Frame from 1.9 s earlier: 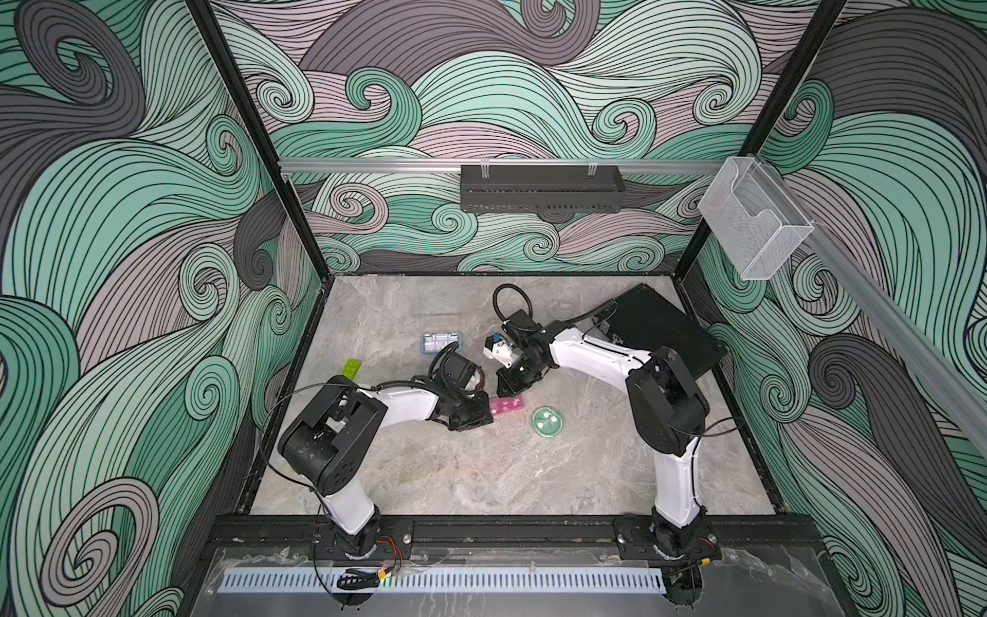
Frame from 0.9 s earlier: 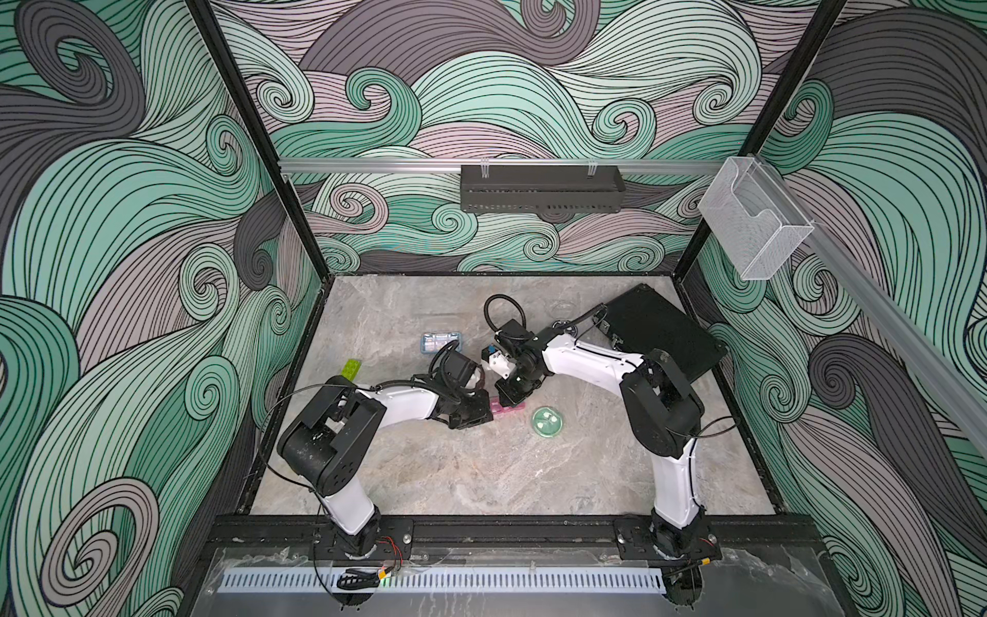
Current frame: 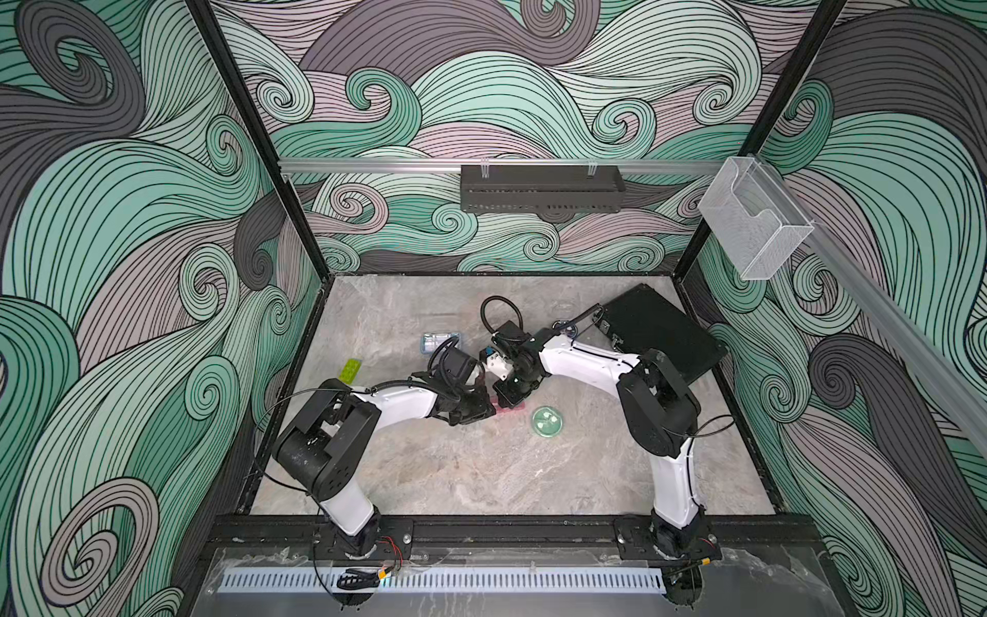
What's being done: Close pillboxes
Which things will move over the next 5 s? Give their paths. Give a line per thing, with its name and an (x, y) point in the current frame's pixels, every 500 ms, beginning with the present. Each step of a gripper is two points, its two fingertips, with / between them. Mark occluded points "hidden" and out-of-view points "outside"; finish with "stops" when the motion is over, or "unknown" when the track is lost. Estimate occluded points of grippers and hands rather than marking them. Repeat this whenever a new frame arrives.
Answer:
robot's left gripper: (488, 415)/(495, 412) (491, 410)/(497, 408) (493, 409)/(497, 408) (495, 407)/(498, 406) (498, 405)/(501, 404) (503, 402)/(504, 401) (504, 401)/(505, 400) (505, 399)/(506, 399) (504, 399)/(507, 397) (493, 401)/(503, 397) (496, 389)/(507, 386)
robot's right gripper: (501, 406)/(504, 404) (501, 406)/(504, 404) (501, 407)/(506, 403) (502, 406)/(507, 402) (505, 403)/(511, 399) (508, 401)/(514, 397) (509, 400)/(515, 396) (512, 400)/(517, 397) (511, 397)/(518, 393) (520, 390)/(534, 384) (520, 410)/(534, 412)

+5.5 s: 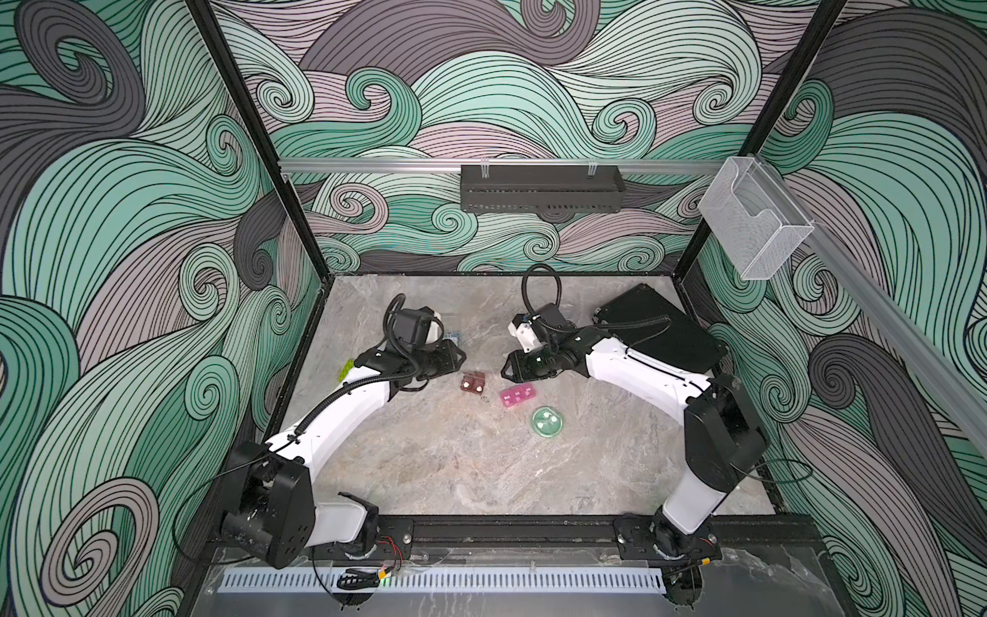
robot's left gripper: (454, 361)/(465, 357) (447, 390)/(454, 385) (454, 390)/(461, 385) (456, 388)/(462, 384) (458, 387)/(464, 383) (463, 384)/(468, 380) stops
robot's right gripper: (502, 374)/(514, 373) (487, 369)/(494, 367) (480, 371)/(484, 370) (477, 375)/(479, 374) (482, 370)/(485, 369) (483, 365)/(485, 364) (483, 367)/(485, 366) (484, 372)/(488, 371) stops

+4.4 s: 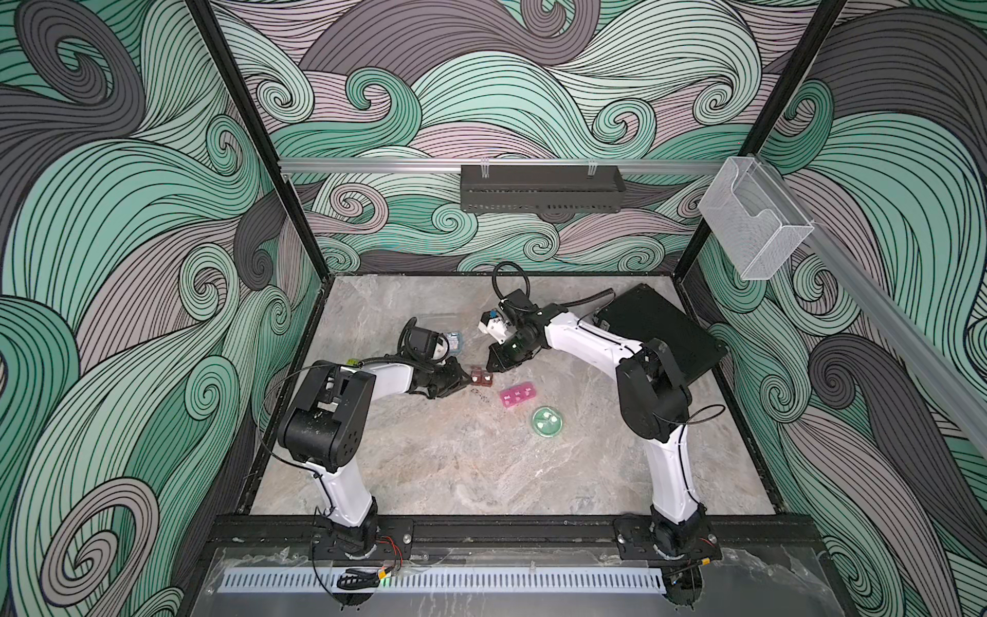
robot's left gripper: (467, 385)/(472, 381) (468, 384)/(473, 380) (470, 386)/(475, 382) (471, 384)/(476, 381) (473, 383)/(478, 379) (468, 379)/(475, 375) (461, 352)/(469, 348) (462, 354)/(469, 350) (463, 360)/(470, 356) (467, 365)/(474, 362) (471, 370)/(478, 366)
robot's right gripper: (488, 370)/(492, 368) (488, 376)/(491, 375) (488, 380)/(495, 377) (487, 379)/(493, 376) (487, 382)/(494, 379) (492, 374)/(500, 371) (483, 352)/(495, 348) (481, 360)/(493, 357) stops

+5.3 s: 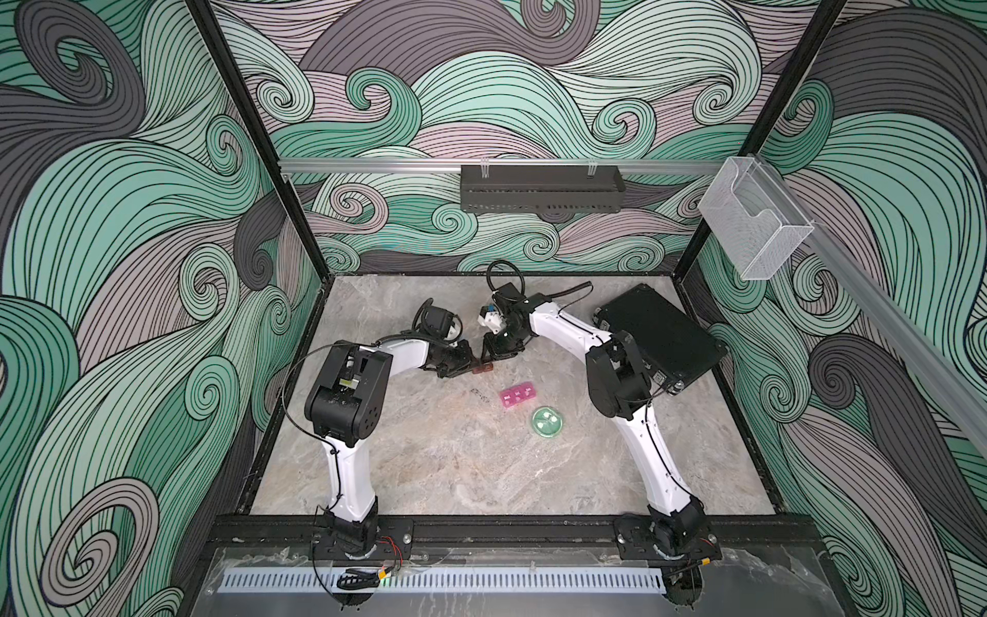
robot's left gripper: (472, 369)/(478, 366) (475, 366)/(479, 364) (468, 366)/(478, 361) (457, 338)/(471, 333) (503, 321)/(516, 315) (529, 325)/(540, 319) (542, 337)/(551, 331) (546, 336)/(555, 331) (547, 339)/(554, 334) stops
robot's right gripper: (483, 361)/(491, 360) (486, 359)/(493, 358) (484, 359)/(493, 357) (489, 346)/(502, 344) (560, 301)/(576, 302) (573, 286)/(588, 290) (567, 288)/(578, 291) (564, 302)/(572, 304) stops

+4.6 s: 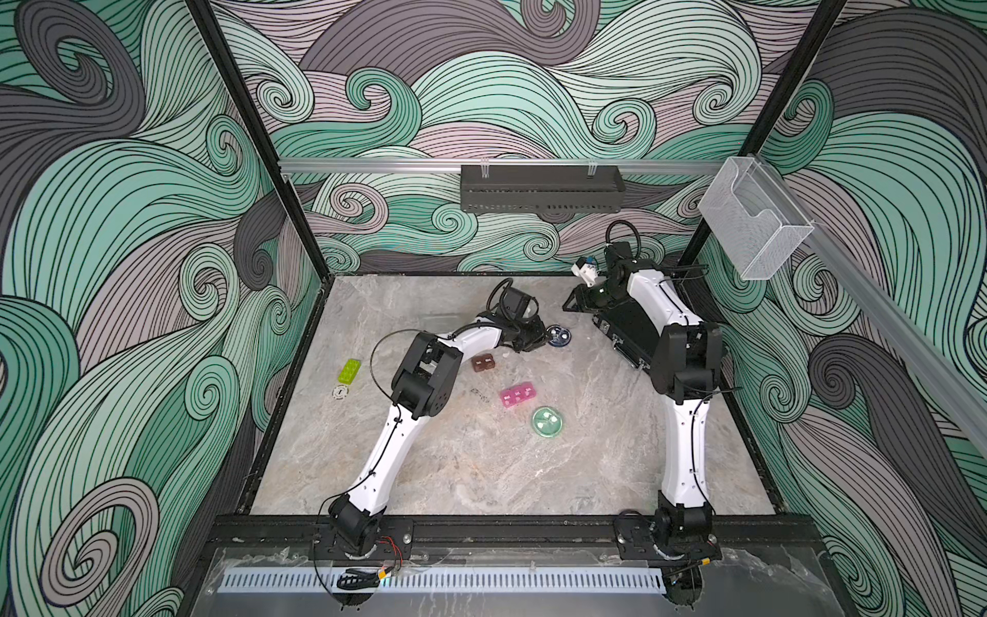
robot's left gripper: (546, 342)/(553, 338) (546, 343)/(552, 339) (546, 343)/(552, 339) (546, 343)/(552, 340) (547, 343)/(552, 340) (547, 343)/(552, 340) (547, 343)/(555, 338) (540, 346)/(553, 338) (525, 352)/(539, 342) stops
robot's right gripper: (564, 308)/(573, 309) (568, 307)/(575, 307) (567, 308)/(574, 308) (566, 311)/(571, 310) (565, 313)/(569, 313) (563, 319)/(567, 318) (555, 327)/(560, 326) (551, 332)/(556, 330) (547, 340)/(553, 337) stops

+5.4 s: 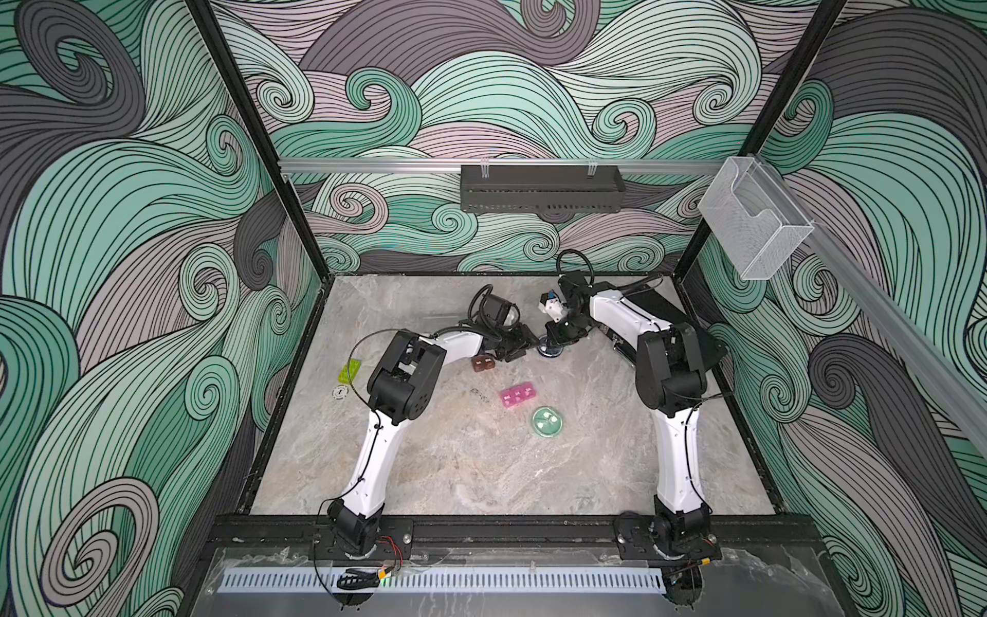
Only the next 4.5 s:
robot's left gripper: (527, 352)/(540, 344) (532, 353)/(543, 346) (534, 353)/(542, 349) (534, 353)/(542, 349) (527, 335)/(539, 329) (438, 328)/(450, 319) (404, 361)/(414, 350) (410, 361)/(418, 350) (417, 357)/(425, 346) (421, 353)/(427, 344)
robot's right gripper: (548, 346)/(553, 345) (549, 348)/(553, 346) (549, 348)/(554, 346) (548, 349)/(553, 347) (543, 337)/(552, 334) (527, 326)/(540, 322) (470, 328)/(482, 316) (454, 310)/(463, 299) (451, 316)/(460, 306) (451, 321)/(458, 312)

